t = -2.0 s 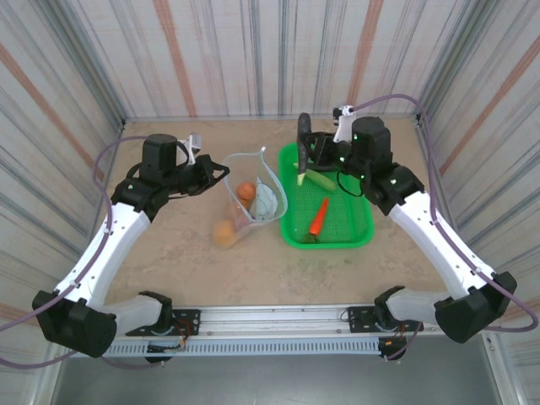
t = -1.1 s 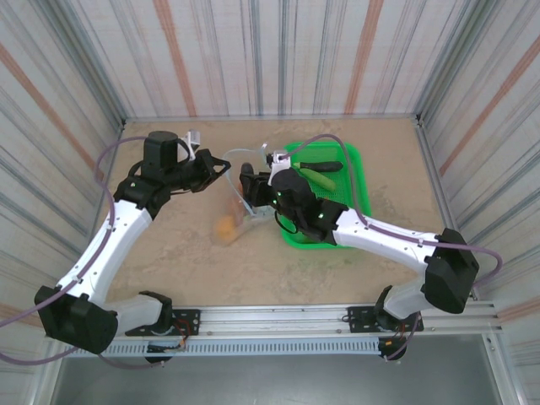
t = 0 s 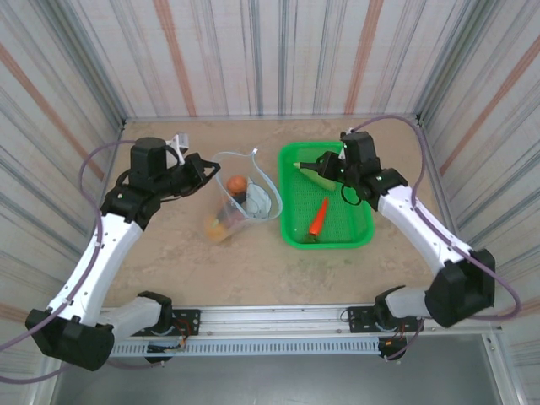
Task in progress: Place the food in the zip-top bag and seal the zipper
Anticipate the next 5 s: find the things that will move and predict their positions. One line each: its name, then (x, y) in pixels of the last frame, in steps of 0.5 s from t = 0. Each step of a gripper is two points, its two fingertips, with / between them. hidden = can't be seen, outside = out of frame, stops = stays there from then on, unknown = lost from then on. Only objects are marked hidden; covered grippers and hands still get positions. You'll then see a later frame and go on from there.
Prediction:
orange carrot: (317, 221) (318, 220) (320, 219) (320, 208) (317, 157) (255, 163) (240, 177) (235, 189) (241, 196) (247, 201) (247, 201)
yellow bell pepper: (217, 229) (217, 231) (216, 234) (216, 235) (218, 231) (219, 233) (215, 225) (215, 222) (222, 232) (227, 238) (227, 238)
robot's right gripper: (318, 161)/(331, 165) (311, 206)/(328, 214) (316, 218)/(328, 224) (325, 197)/(331, 200) (313, 146)/(321, 148) (250, 154)/(257, 151) (229, 180)/(236, 177) (237, 186)/(257, 183) (238, 168)/(252, 166) (298, 155)/(313, 156) (310, 176)/(330, 177)

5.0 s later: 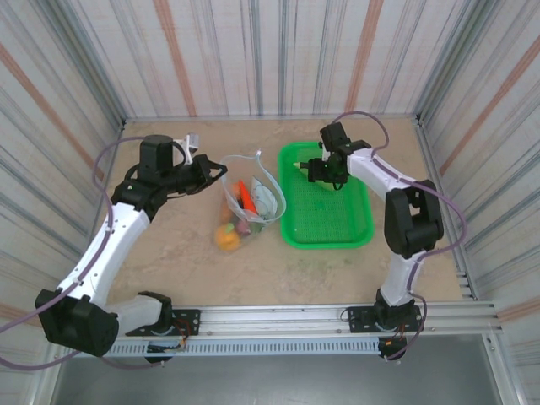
light green cucumber: (318, 179) (318, 181) (314, 177) (294, 168) (257, 173) (240, 189) (240, 194) stops
robot's right gripper: (310, 176)/(330, 177) (308, 180)/(325, 179) (309, 186)/(317, 185) (291, 162)/(300, 161) (241, 177)/(249, 173) (230, 190)/(245, 184) (237, 185)/(254, 179) (286, 146)/(298, 146) (314, 166)/(323, 176) (319, 163)/(325, 176) (316, 157)/(320, 167)

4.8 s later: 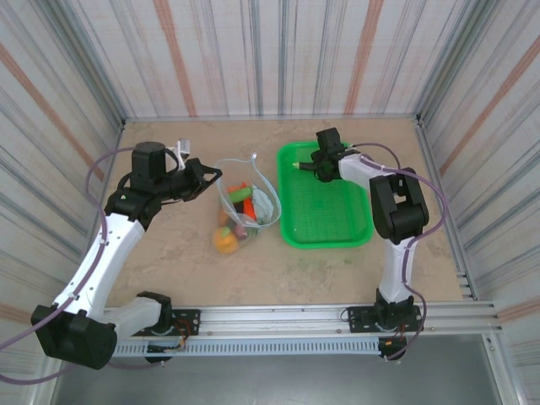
green plastic basket: (324, 195) (323, 191) (323, 190) (323, 190) (323, 190) (323, 190) (323, 190) (323, 190) (323, 190) (323, 190) (320, 173)
dark purple eggplant: (319, 166) (317, 166) (304, 160) (288, 154) (264, 159) (234, 198) (235, 219) (235, 218) (234, 218) (231, 221) (230, 225)
orange carrot: (249, 207) (249, 207) (249, 207) (249, 207) (249, 207) hidden hidden (247, 210) (246, 210) (244, 214) (243, 217)
yellow bell pepper: (224, 240) (224, 240) (224, 240) (224, 240) (224, 240) (224, 240) (221, 241) (221, 241) (220, 242) (217, 246) (215, 248)
robot's right gripper: (318, 158)/(323, 170) (314, 161)/(317, 169) (318, 164)/(321, 171) (313, 142)/(318, 148) (261, 163)/(270, 160) (232, 196)/(239, 191) (236, 198)/(253, 191) (252, 169)/(264, 166) (312, 192)/(312, 192) (328, 257)/(331, 256) (327, 235)/(335, 236)

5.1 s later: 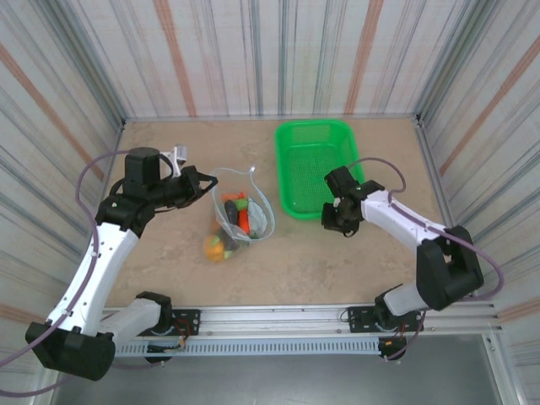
clear zip-top bag: (239, 213) (242, 216) (243, 216) (245, 216) (250, 217) (256, 218) (262, 219) (266, 218) stops
green plastic basket: (320, 169) (318, 150) stops
dark purple eggplant: (229, 225) (233, 226) (234, 226) (234, 229) (244, 230) (255, 230) (267, 230) stops
orange carrot: (243, 218) (245, 219) (246, 219) (246, 219) (247, 218) (249, 217) (251, 216) (256, 217) stops
light green cucumber: (239, 204) (242, 205) (244, 206) (243, 206) (244, 214) (245, 223) (246, 233) (251, 234) (253, 234) stops
robot's left gripper: (216, 181)/(216, 181) (224, 185)/(224, 185) (225, 185)/(225, 185) (230, 189)/(232, 188) (202, 167)/(216, 164) (218, 174)/(243, 185) (235, 177)/(246, 192) (246, 184)/(251, 193) (251, 192)/(254, 197) (253, 197)/(253, 197) (253, 197)/(253, 197)
robot's right gripper: (326, 226)/(334, 227) (301, 183)/(319, 186) (263, 198)/(274, 195) (260, 184)/(260, 184) (256, 158)/(256, 158) (254, 178)/(254, 178) (257, 197)/(257, 197) (259, 196)/(259, 195) (260, 195)/(260, 195) (260, 195)/(259, 188) (256, 201)/(254, 185)

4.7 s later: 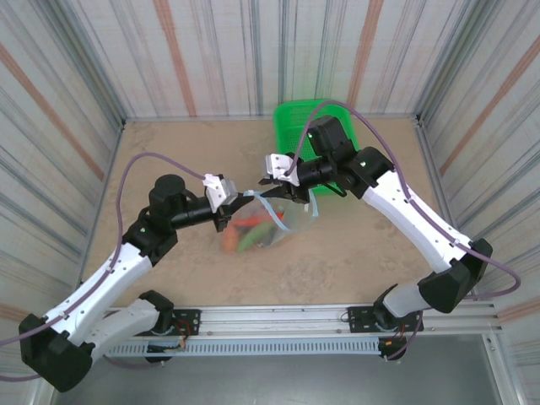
clear zip-top bag: (267, 219) (267, 219) (266, 219) (267, 219) (265, 219) (259, 219) (249, 215) (244, 213) (240, 213) stops
dark purple eggplant: (268, 232) (268, 232) (268, 232) (268, 232) (268, 230) (265, 227) (261, 224) (256, 225) stops
orange carrot: (256, 219) (255, 220) (255, 220) (255, 220) (254, 219) (252, 218) (243, 217) (238, 216) stops
light green cucumber: (255, 235) (255, 236) (255, 236) (255, 236) (254, 235) (250, 235) (237, 232) (229, 229) (224, 228) stops
yellow bell pepper: hidden hidden hidden hidden hidden (277, 235) (268, 235) (261, 237) stops
robot's left gripper: (252, 198)/(252, 198) (252, 198)/(252, 198) (251, 198)/(251, 198) (251, 198)/(251, 198) (246, 195)/(246, 195) (237, 193)/(237, 193) (218, 187)/(218, 187) (208, 183)/(208, 183) (204, 182)/(204, 182) (203, 181)/(203, 181) (203, 176)/(203, 176)
robot's right gripper: (262, 196)/(261, 185) (252, 200)/(250, 184) (250, 198)/(250, 194) (250, 197)/(250, 196) (250, 195)/(250, 194) (254, 193)/(254, 191) (261, 193)/(262, 191) (271, 192)/(271, 191) (288, 197)/(288, 196) (303, 200)/(304, 199) (307, 203)/(315, 192)

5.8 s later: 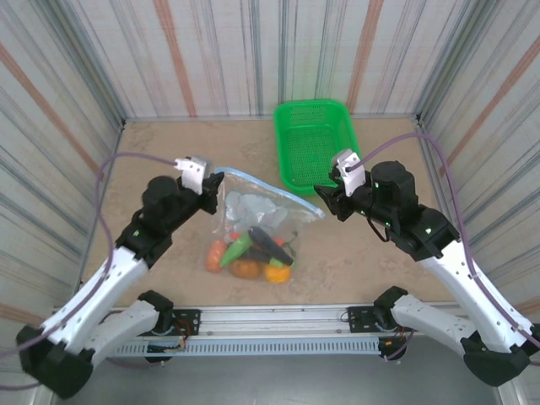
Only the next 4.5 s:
clear zip-top bag: (257, 226) (235, 213) stops
dark purple eggplant: (256, 255) (232, 221) stops
dark purple eggplant: (270, 245) (239, 196) stops
orange carrot: (256, 239) (233, 212) stops
light green cucumber: (237, 249) (210, 217) stops
yellow bell pepper: (277, 271) (263, 234) stops
robot's left gripper: (221, 175)/(221, 175) (196, 188)/(197, 188) (172, 176)/(198, 165) (158, 179)/(189, 176) (156, 202)/(184, 198) (166, 188)/(193, 188) stops
robot's right gripper: (316, 188)/(330, 177) (320, 182)/(335, 177) (321, 187)/(353, 176) (342, 210)/(372, 204) (359, 193)/(386, 193) (358, 183)/(385, 184) stops

